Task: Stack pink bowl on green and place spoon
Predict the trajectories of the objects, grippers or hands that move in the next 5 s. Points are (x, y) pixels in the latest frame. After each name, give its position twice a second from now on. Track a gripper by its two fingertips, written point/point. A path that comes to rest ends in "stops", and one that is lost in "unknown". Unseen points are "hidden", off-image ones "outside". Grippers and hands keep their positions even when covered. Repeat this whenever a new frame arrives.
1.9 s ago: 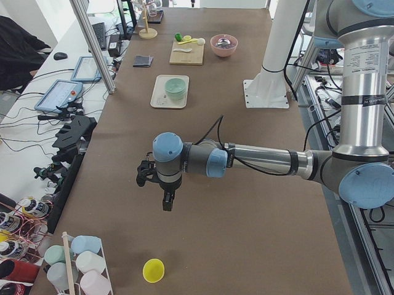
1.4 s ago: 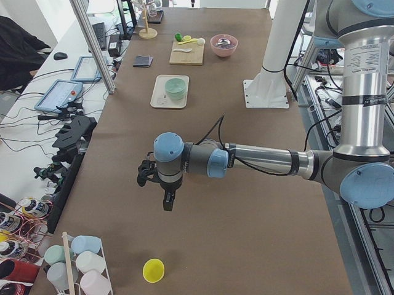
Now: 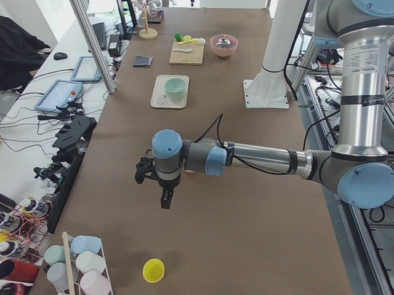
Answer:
robot's left gripper: (168, 206)/(173, 185) (167, 205)/(172, 184) (167, 205)/(172, 184) (167, 205)/(172, 184) (169, 206)/(173, 185) (169, 205)/(174, 184) (168, 200)/(172, 179) (164, 197)/(170, 176) (160, 197)/(167, 176) (160, 182)/(164, 162) (172, 169)/(174, 152)

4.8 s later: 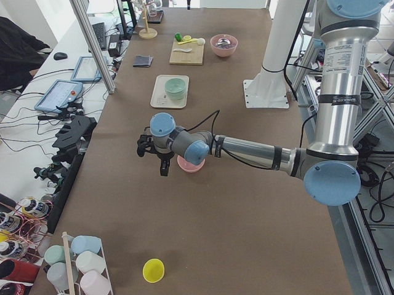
small pink bowl: (191, 162) hidden hidden hidden (194, 146) hidden hidden hidden hidden (160, 88) (160, 88)
robot's left gripper: (165, 173)/(168, 155) (179, 173)/(181, 156) (186, 180)/(188, 165) (188, 176)/(189, 168) (191, 166)/(191, 165) (183, 138)/(183, 137) (171, 109)/(171, 108) (167, 96)/(167, 96) stops
robot's right gripper: (188, 10)/(189, 5) (187, 11)/(188, 6) (187, 11)/(188, 7) (187, 12)/(188, 7) (187, 11)/(188, 7) (185, 15)/(186, 11) (180, 28)/(182, 23) (179, 41)/(181, 35) (179, 50)/(181, 43) (180, 52)/(181, 45) (180, 52)/(181, 47)

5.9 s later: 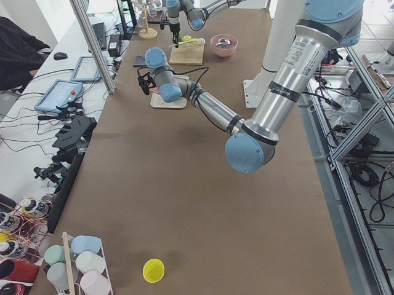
small pink bowl: (161, 87) (169, 82) (174, 79) (175, 82) (175, 83) (175, 84) hidden hidden hidden hidden (175, 84)
white spoon: (180, 45) (175, 39) (172, 36) (172, 35) (171, 35) (171, 37) (169, 42) (167, 48) hidden hidden hidden
robot's left gripper: (166, 93)/(166, 93) (173, 88)/(173, 87) (177, 83)/(176, 83) (179, 87)/(179, 87) (179, 88)/(178, 87) (177, 91)/(175, 83) (175, 91)/(171, 78) (170, 100)/(168, 85) (166, 105)/(164, 89) stops
robot's right gripper: (176, 48)/(176, 47) (171, 42)/(171, 41) (169, 39)/(169, 39) (167, 38)/(168, 38) (167, 38)/(168, 38) (167, 38)/(168, 38) (165, 38)/(165, 38) (162, 49)/(162, 49) (166, 72)/(166, 72) (168, 77)/(168, 77) (164, 73)/(168, 71)

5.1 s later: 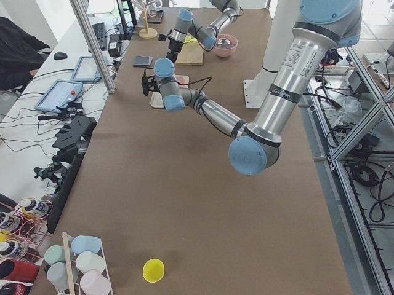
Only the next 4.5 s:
robot's left gripper: (165, 105)/(164, 89) (151, 105)/(151, 88) (128, 120)/(132, 103) (151, 173)/(157, 153) (164, 196)/(169, 175) (168, 205)/(172, 183) (177, 216)/(180, 194) stops
robot's right gripper: (163, 71)/(168, 70) (163, 49)/(166, 44) (175, 30)/(174, 21) (187, 19)/(186, 11) (192, 9)/(192, 4) stops

